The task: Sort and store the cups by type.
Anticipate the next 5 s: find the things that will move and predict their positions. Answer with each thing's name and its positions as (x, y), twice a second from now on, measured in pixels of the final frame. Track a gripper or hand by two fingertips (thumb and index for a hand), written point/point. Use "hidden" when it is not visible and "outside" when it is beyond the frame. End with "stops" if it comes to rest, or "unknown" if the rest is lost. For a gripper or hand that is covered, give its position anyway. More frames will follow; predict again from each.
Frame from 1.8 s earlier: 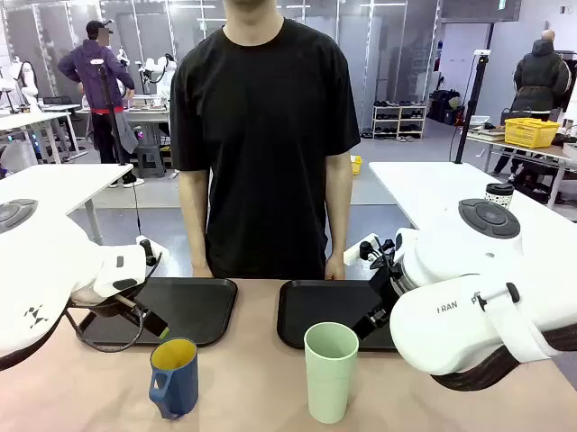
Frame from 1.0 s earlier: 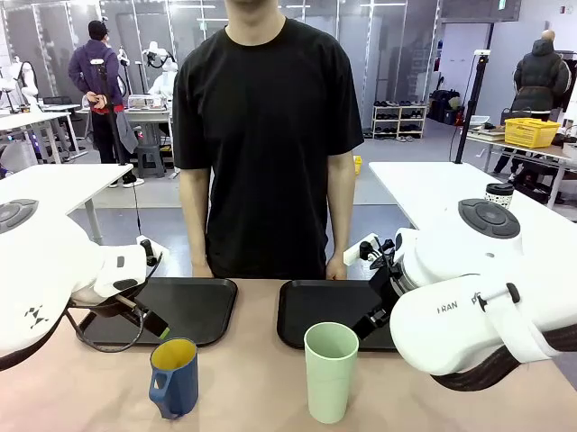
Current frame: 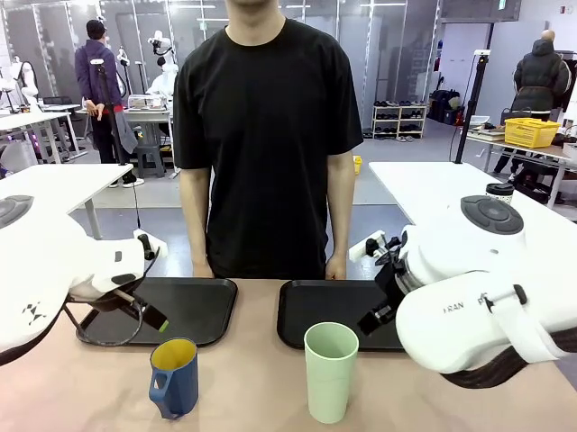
hand on the right: (327, 280)/(334, 289) (327, 280)/(334, 289) (327, 280)/(334, 289) (326, 280)/(333, 289) (325, 280)/(332, 289) (324, 281)/(331, 290) (321, 279)/(329, 288) (310, 213)/(317, 225) (302, 206)/(312, 225) (296, 218)/(310, 244) (290, 231)/(307, 264)
robot's left gripper: (164, 326)/(135, 307) (167, 289)/(135, 271) (167, 283)/(135, 264) (168, 284)/(136, 264) (158, 287)/(127, 270) (138, 281)/(107, 273) stops
robot's right gripper: (396, 308)/(364, 330) (424, 262)/(381, 284) (416, 267)/(368, 287) (416, 266)/(369, 286) (440, 271)/(393, 286) (466, 281)/(422, 287) (469, 283)/(425, 287) (469, 283)/(425, 287) (469, 283)/(425, 287) (469, 282)/(425, 287) (451, 275)/(427, 304)

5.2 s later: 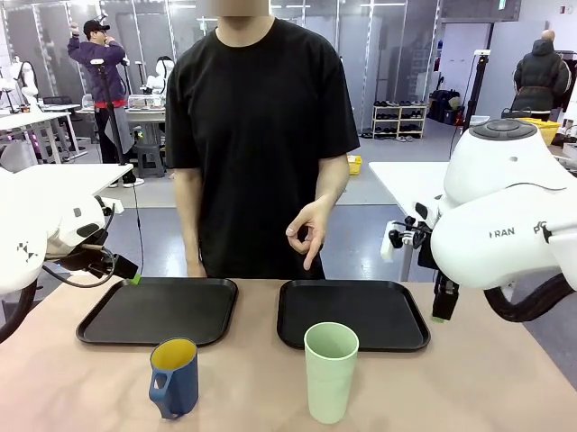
robot's right gripper: (444, 281)/(435, 317) (435, 280)/(443, 320) (425, 293)/(439, 332) (414, 334)/(432, 374) (398, 338)/(415, 380) (393, 350)/(415, 393) (384, 340)/(401, 378) (384, 340)/(401, 378) (365, 351)/(384, 390) (341, 345)/(361, 383) (326, 342)/(348, 378)

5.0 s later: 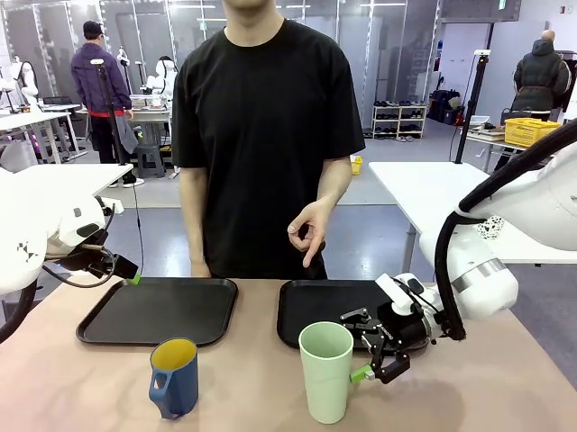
light green cup: (326, 371) (329, 372) (329, 373) (329, 373) (329, 373) (330, 376) (330, 378) (330, 380) (327, 359) (324, 337) (321, 316)
hand on the right: (290, 230)/(306, 266) (290, 232)/(304, 268) (289, 233)/(303, 269) (289, 232)/(304, 268) (290, 231)/(306, 267) (290, 231)/(306, 267) (290, 232)/(306, 268) (290, 232)/(307, 268) (301, 248)/(314, 275) (311, 264)/(322, 282) (322, 280)/(329, 289)
robot's right gripper: (326, 342)/(348, 378) (328, 359)/(355, 396) (321, 358)/(350, 394) (314, 364)/(344, 401) (310, 371)/(342, 407) (310, 375)/(345, 411) (305, 385)/(342, 422) (303, 389)/(340, 425) (304, 390)/(336, 422) (297, 347)/(320, 379) (301, 321)/(316, 352)

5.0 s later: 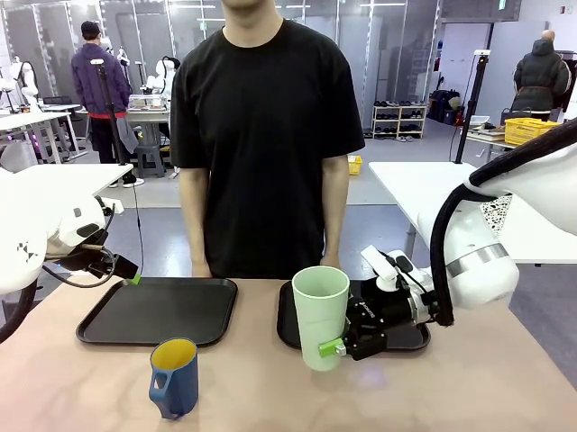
light green cup: (321, 316) (320, 316) (320, 316) (320, 316) (308, 304) (257, 261) (211, 247) (192, 255) (195, 271) (198, 278) (200, 281)
hand on the left: (210, 284)/(202, 293) (208, 261)/(196, 269) (206, 240)/(191, 251) (207, 230)/(189, 260) (206, 233)/(189, 264) (214, 233)/(197, 263) (217, 234)/(201, 262) stops
hand on the right: (322, 280)/(329, 289) (322, 279)/(330, 288) (321, 278)/(329, 287) (315, 271)/(322, 281) (311, 264)/(319, 271) (313, 268)/(321, 274) (316, 276)/(323, 281) stops
robot's right gripper: (301, 321)/(316, 352) (300, 321)/(315, 352) (300, 321)/(315, 352) (300, 321)/(315, 352) (295, 312)/(309, 342) (244, 262)/(248, 283) (201, 246)/(197, 263) (188, 255)/(180, 271) (192, 272)/(185, 288) (196, 278)/(189, 295) (199, 278)/(191, 297)

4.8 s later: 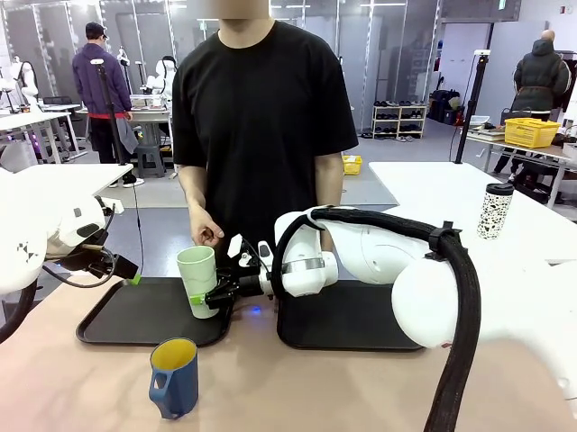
hand on the left: (223, 235)/(203, 266) (220, 235)/(201, 266) (207, 268)/(199, 281) (206, 268)/(198, 281) (206, 268)/(197, 281) (205, 268)/(197, 281) (204, 268)/(196, 281) (203, 264)/(194, 280) (206, 243)/(186, 274) (206, 248)/(176, 293) (197, 249)/(172, 293)
hand on the right: (318, 276)/(325, 282) (318, 276)/(325, 282) (319, 276)/(325, 282) (319, 276)/(325, 282) (318, 276)/(325, 282) (318, 277)/(324, 282) (318, 277)/(324, 282) (317, 277)/(324, 282) (317, 276)/(324, 281) (314, 274)/(321, 279) (310, 268)/(314, 274)
robot's right gripper: (197, 279)/(190, 296) (202, 278)/(194, 297) (211, 284)/(203, 304) (232, 286)/(223, 308) (247, 288)/(236, 312) (244, 288)/(233, 311) (245, 287)/(235, 311) (323, 303)/(314, 333) (412, 318)/(409, 354) (428, 304)/(431, 339) (427, 302)/(430, 336)

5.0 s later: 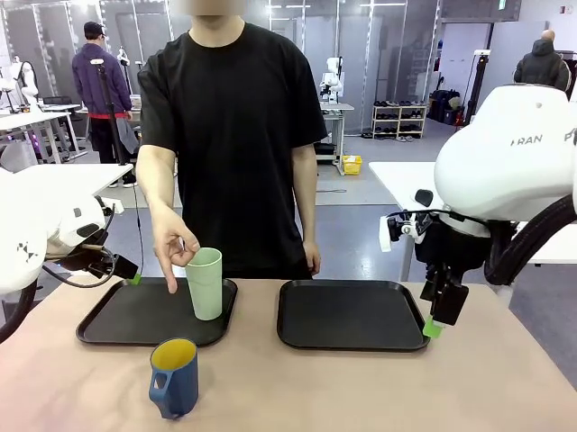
hand on the left: (197, 249)/(172, 293) (201, 251)/(175, 295) (205, 260)/(176, 304) (208, 267)/(178, 311) (209, 266)/(179, 310) (211, 267)/(182, 311) (213, 267)/(183, 311) (214, 268)/(185, 311) stops
hand on the right: (310, 268)/(314, 274) (305, 271)/(308, 277) (316, 275)/(321, 282) (326, 279)/(332, 285) stops
robot's left gripper: (137, 279)/(106, 273) (100, 279)/(74, 264) (53, 326)/(57, 292) (52, 326)/(56, 292) (74, 331)/(82, 295) (100, 369)/(118, 331) (110, 381)/(127, 342) (117, 391)/(136, 351) (121, 387)/(140, 347) (126, 388)/(145, 349) (139, 389)/(161, 350)

